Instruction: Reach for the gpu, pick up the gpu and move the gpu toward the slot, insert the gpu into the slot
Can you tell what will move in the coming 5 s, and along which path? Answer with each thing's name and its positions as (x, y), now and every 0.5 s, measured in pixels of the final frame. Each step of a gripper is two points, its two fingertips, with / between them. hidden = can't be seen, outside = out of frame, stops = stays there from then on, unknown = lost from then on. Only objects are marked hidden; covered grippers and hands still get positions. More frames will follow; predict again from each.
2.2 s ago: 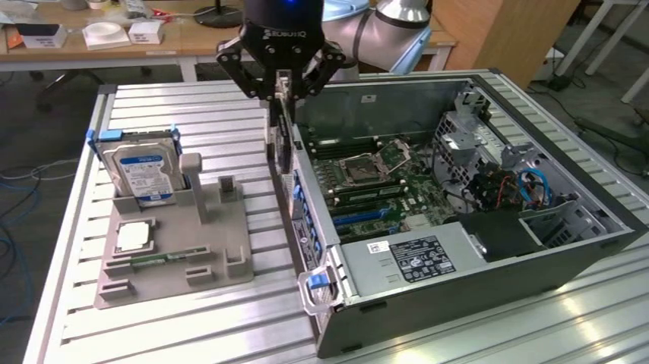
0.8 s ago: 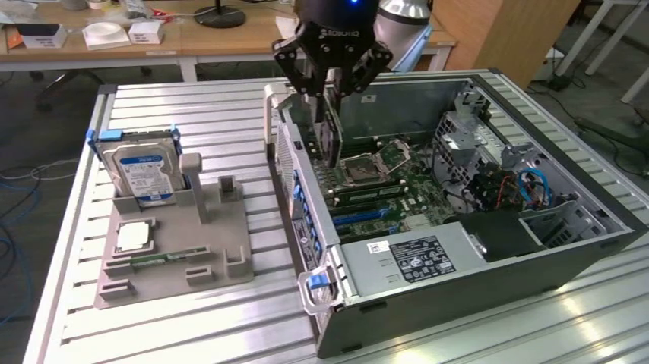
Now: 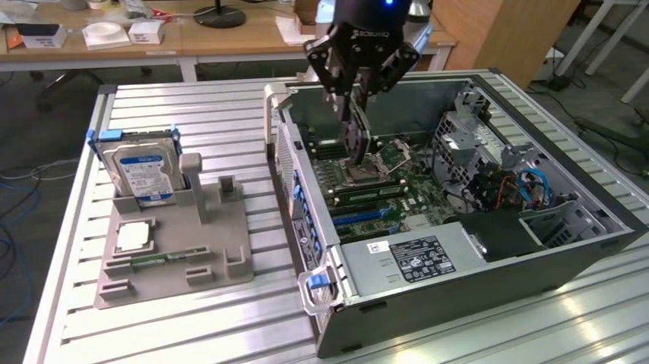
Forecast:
graphics card: (354, 121) (370, 120) (385, 119) (399, 117) (412, 116) (421, 115) stops
gripper: (354, 118)/(342, 119) (370, 117)/(358, 117) (385, 116)/(373, 116) (398, 115)/(387, 116) (413, 114)/(402, 115) (424, 114)/(413, 114) stops

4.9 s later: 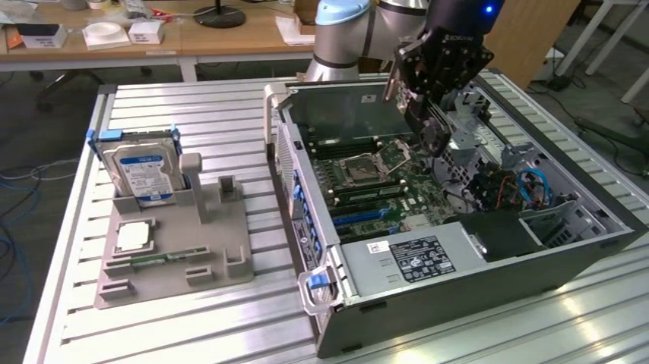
graphics card: (424, 114) (423, 114) (421, 113) (420, 113) (419, 113) (417, 112) (416, 112) (414, 112) stops

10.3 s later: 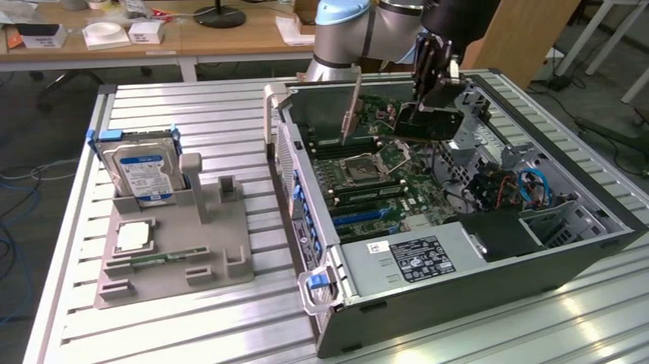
graphics card: (402, 118) (401, 119) (401, 119) (401, 120) (400, 121) (399, 124) (398, 126) (397, 128) (396, 130) (394, 134) (393, 140)
gripper: (414, 116)/(417, 123) (414, 116)/(417, 123) (413, 116)/(417, 123) (413, 116)/(417, 123) (412, 116)/(417, 124) (412, 116)/(417, 124) (411, 117)/(416, 124) (408, 122)/(413, 129) (407, 126)/(412, 133) (406, 129)/(411, 136) (404, 134)/(409, 141)

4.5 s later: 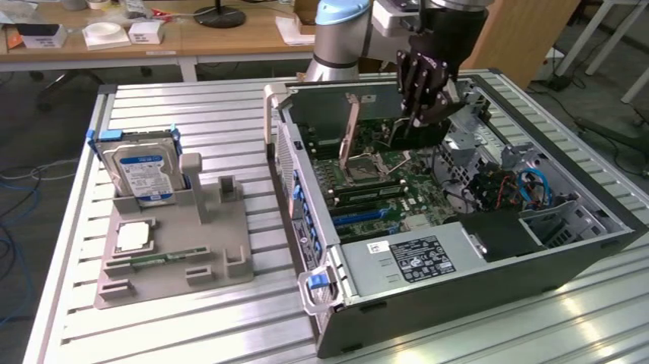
graphics card: (394, 134) (393, 140) (390, 145) (388, 150) (385, 155) (383, 160) (379, 166) (377, 171) (375, 175) (374, 178) (372, 182)
gripper: (406, 129)/(411, 136) (404, 134)/(409, 141) (402, 139)/(407, 146) (397, 143)/(402, 150) (395, 147)/(400, 154) (395, 153)/(400, 161) (389, 158)/(393, 166) (386, 163)/(390, 170) (385, 168)/(389, 176) (382, 172)/(386, 180) (381, 178)/(385, 186)

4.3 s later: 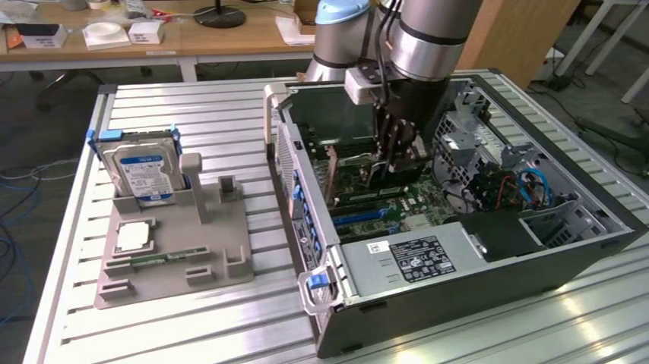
graphics card: (374, 177) (373, 180) (372, 184) (370, 187) (370, 190) (369, 192) (368, 194) (368, 195) stops
gripper: (383, 171)/(388, 178) (381, 175)/(385, 183) (380, 181)/(384, 189) (378, 185)/(382, 192) (377, 187)/(381, 194) (377, 189)/(381, 197) (376, 190)/(380, 198) (375, 191)/(379, 199) stops

